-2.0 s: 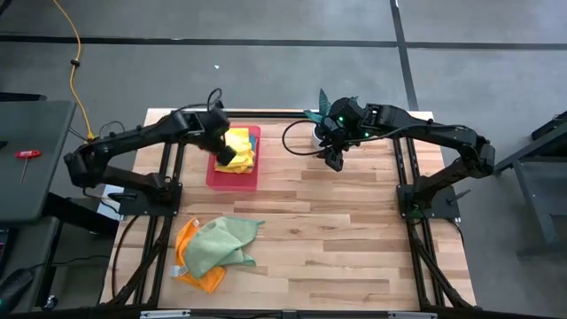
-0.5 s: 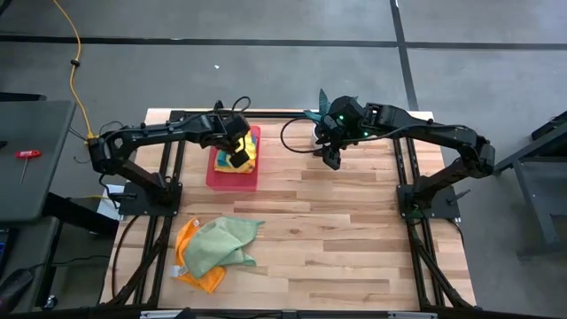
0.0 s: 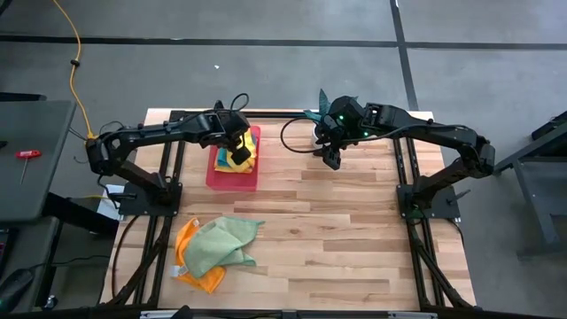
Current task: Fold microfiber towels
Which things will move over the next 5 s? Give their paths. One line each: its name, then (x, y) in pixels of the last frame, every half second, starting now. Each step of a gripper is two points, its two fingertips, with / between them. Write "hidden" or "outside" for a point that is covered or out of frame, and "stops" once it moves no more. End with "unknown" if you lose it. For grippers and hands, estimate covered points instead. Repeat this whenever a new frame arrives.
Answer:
robot's left gripper: (237, 140)/(237, 140) (224, 135)/(224, 135) (217, 156)/(217, 156) (232, 149)/(232, 149) (256, 149)/(256, 149) (262, 141)/(262, 141) (238, 142)/(241, 146) (238, 141)/(245, 154) (238, 146)/(243, 158) (237, 156)/(237, 156) (241, 169)/(241, 169)

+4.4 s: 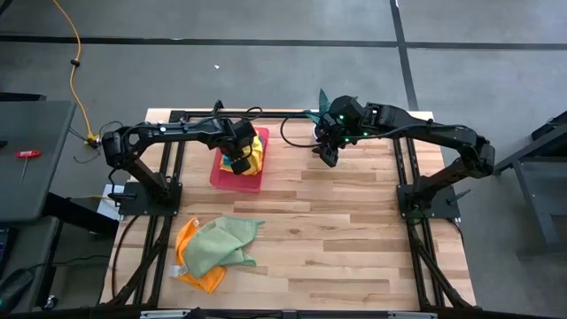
robot's left gripper: (237, 153)/(237, 154) (241, 169)/(241, 169) (242, 172)/(243, 173) (240, 162)/(245, 166) (240, 140)/(242, 141) (236, 161)/(236, 161) (226, 163)/(226, 163) (237, 132)/(239, 135) (238, 134)/(242, 142) (228, 146)/(228, 146) (232, 141)/(232, 141)

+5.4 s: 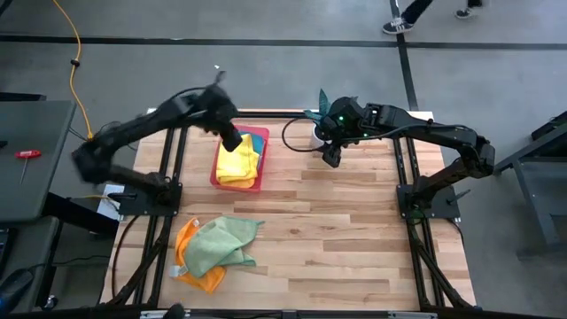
light green towel: (220, 245) (220, 245) (220, 245) (220, 245) (220, 245) (220, 244) (222, 242) (236, 234) (256, 223) (280, 210) (295, 202)
robot's left gripper: (237, 131)/(237, 131) (231, 160)/(231, 160) (243, 167)/(244, 170) (253, 183)/(254, 198) (257, 216)/(257, 229) (259, 220)/(260, 230) (258, 222)/(259, 223) (262, 200)/(262, 200) (279, 181)/(279, 181) (287, 178)/(287, 178) (301, 166)/(301, 166)
robot's right gripper: (317, 150)/(320, 140) (322, 167)/(324, 157) (311, 182)/(310, 171) (311, 183)/(310, 174) (311, 184)/(311, 175) (313, 188)/(314, 178) (314, 188)/(314, 178) (317, 195)/(317, 186) (320, 207)/(318, 197) (326, 215)/(325, 205) (349, 229)/(350, 219)

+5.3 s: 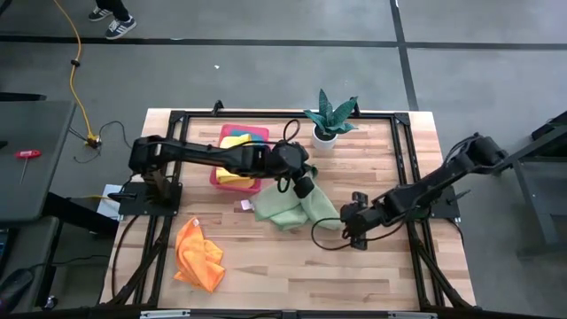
robot's right gripper: (344, 231)/(344, 220) (339, 249)/(338, 238) (325, 226)/(327, 215) (335, 191)/(340, 182) (343, 194)/(348, 185) (350, 235)/(350, 224) (332, 241)/(334, 231) (320, 226)/(323, 215) (319, 197)/(324, 186) (349, 180)/(358, 173) (358, 190)/(366, 182)

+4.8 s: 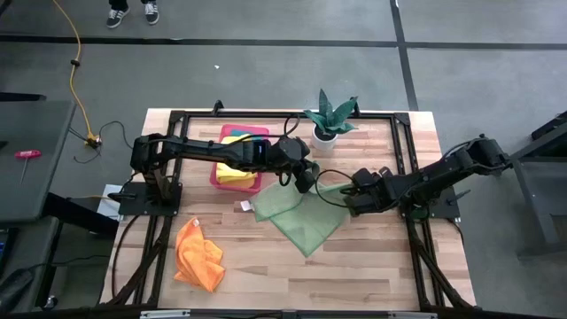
light green towel: (302, 208) (302, 208) (302, 208) (306, 205) (311, 200) (316, 188) (321, 170) (323, 164) (317, 198) (318, 218) (320, 229)
robot's left gripper: (312, 164)/(312, 164) (312, 164)/(312, 164) (312, 164)/(312, 164) (312, 164)/(312, 164) (306, 158)/(306, 158) (282, 158)/(282, 158) (266, 128)/(266, 128) (260, 152)/(260, 152) (264, 219)/(264, 219) (256, 260)/(256, 260) (252, 269)/(252, 269)
robot's right gripper: (354, 186)/(363, 180) (354, 190)/(361, 182) (349, 196)/(352, 185) (351, 195)/(352, 193) (352, 190)/(352, 190) (367, 167)/(367, 167) (379, 135)/(379, 135) (385, 161)/(385, 161) (375, 215)/(375, 215) (374, 259)/(374, 259) (378, 283)/(378, 283)

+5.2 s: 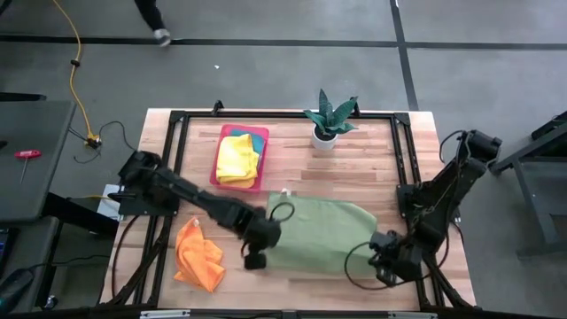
light green towel: (321, 234) (320, 229) (322, 223) (323, 222) (321, 224) (319, 227) (317, 230) (320, 228) (322, 226) stops
robot's left gripper: (264, 249)/(264, 249) (272, 216)/(272, 216) (274, 201)/(274, 201) (270, 200)/(270, 200) (264, 209)/(264, 209) (257, 238)/(257, 238) (246, 258)/(246, 258) (261, 227)/(261, 227) (269, 205)/(269, 205) (264, 200)/(264, 200) (267, 195)/(267, 195)
robot's right gripper: (375, 268)/(375, 268) (369, 238)/(369, 238) (377, 215)/(377, 215) (376, 218)/(376, 218) (376, 219)/(376, 219) (378, 232)/(378, 232) (376, 253)/(376, 253) (377, 241)/(377, 241) (378, 227)/(378, 227) stops

